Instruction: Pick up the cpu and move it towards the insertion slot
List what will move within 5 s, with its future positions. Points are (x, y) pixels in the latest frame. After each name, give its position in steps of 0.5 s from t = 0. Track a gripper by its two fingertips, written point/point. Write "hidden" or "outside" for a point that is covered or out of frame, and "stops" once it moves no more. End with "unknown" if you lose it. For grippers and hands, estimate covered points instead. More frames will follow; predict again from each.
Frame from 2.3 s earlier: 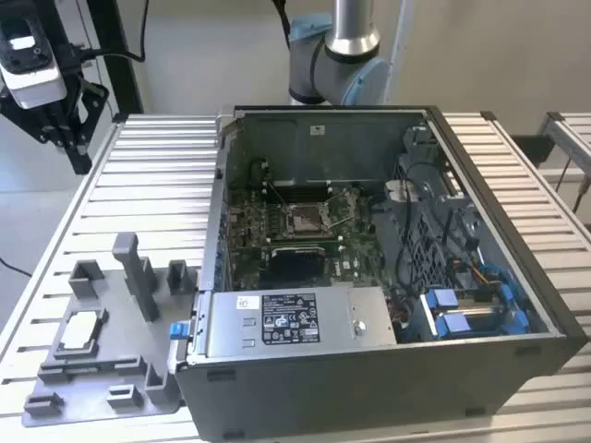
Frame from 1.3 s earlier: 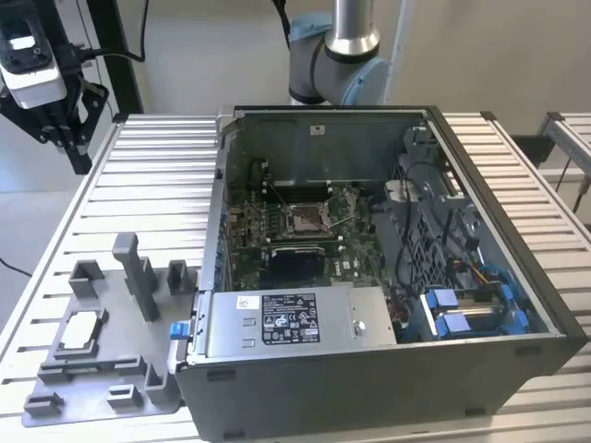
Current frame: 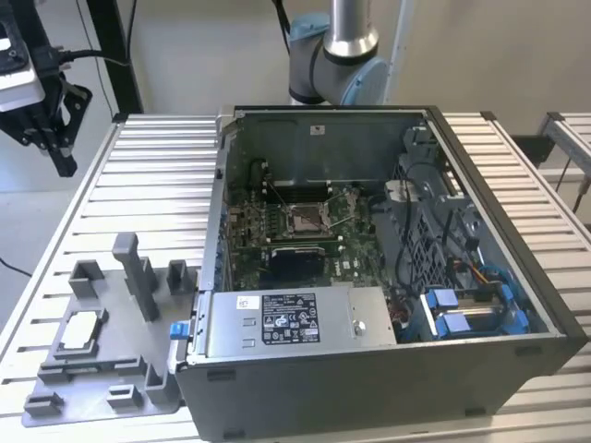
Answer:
gripper: (54, 226)/(54, 226) (46, 229)/(46, 229) (36, 231)/(36, 231) (24, 233)/(24, 233) (20, 233)/(20, 233) (20, 234)/(20, 234) (20, 237)/(20, 237) (21, 241)/(21, 241) (21, 244)/(21, 244) stops

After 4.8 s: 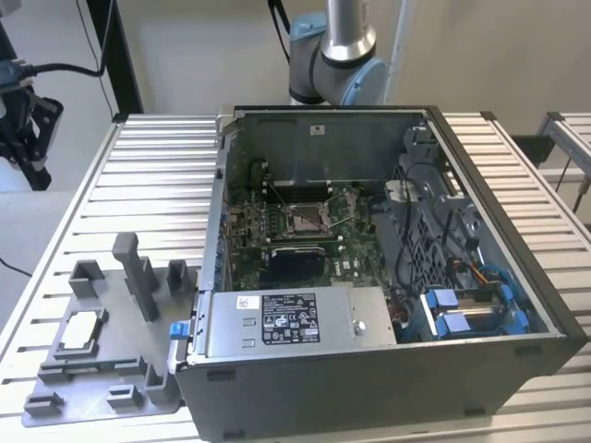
gripper: (21, 247)/(21, 247) (21, 254)/(21, 254) (22, 264)/(22, 264) (28, 274)/(28, 274) (35, 283)/(35, 283) (38, 290)/(38, 290) (38, 290)/(38, 290) (38, 290)/(38, 290) (38, 290)/(38, 290) (38, 290)/(38, 290) (85, 272)/outside

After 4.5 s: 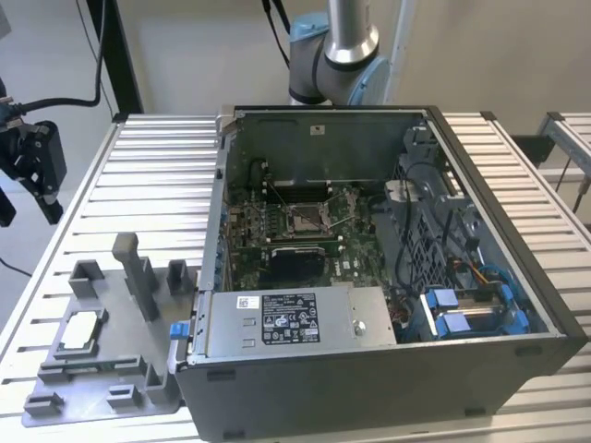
gripper: (38, 290)/(38, 290) (85, 272)/outside (85, 272)/outside (85, 272)/outside (86, 274)/outside (87, 276)/outside (88, 279)/outside stops

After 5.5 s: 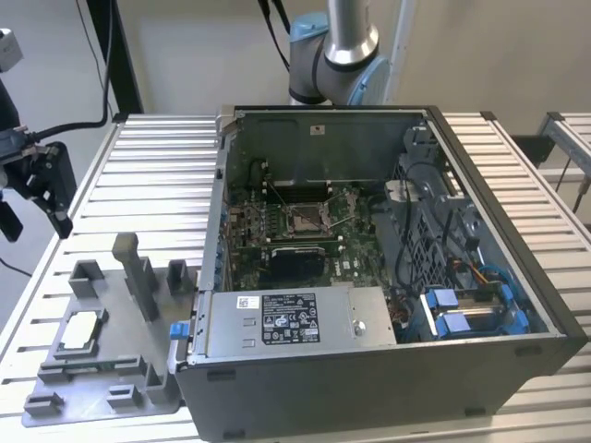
gripper: (90, 284)/outside (92, 288)/outside (94, 292)/outside (96, 296)/(0, 321) (97, 299)/(3, 324) (98, 302)/(6, 327) (99, 303)/(6, 327) (99, 303)/(6, 327) (99, 304)/(7, 328) stops

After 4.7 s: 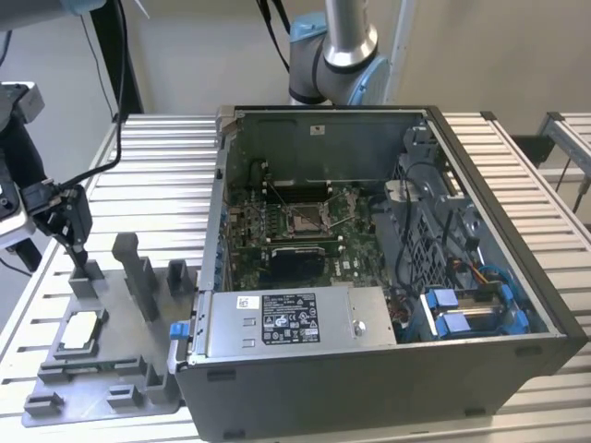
gripper: (100, 306)/(9, 331) (101, 308)/(11, 332) (102, 310)/(12, 334) (103, 311)/(14, 335) (103, 313)/(15, 337) (104, 314)/(16, 338) (105, 316)/(18, 340) (105, 317)/(19, 342) (104, 320)/(19, 344) stops

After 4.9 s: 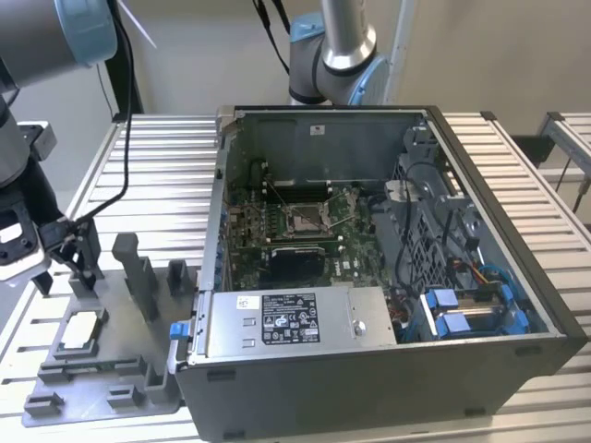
gripper: (103, 324)/(19, 348) (104, 326)/(20, 350) (104, 328)/(21, 352) (105, 330)/(23, 354) (106, 334)/(25, 358) (107, 339)/(26, 362) (107, 343)/(28, 367) (108, 349)/(29, 373) (110, 354)/(31, 378) stops

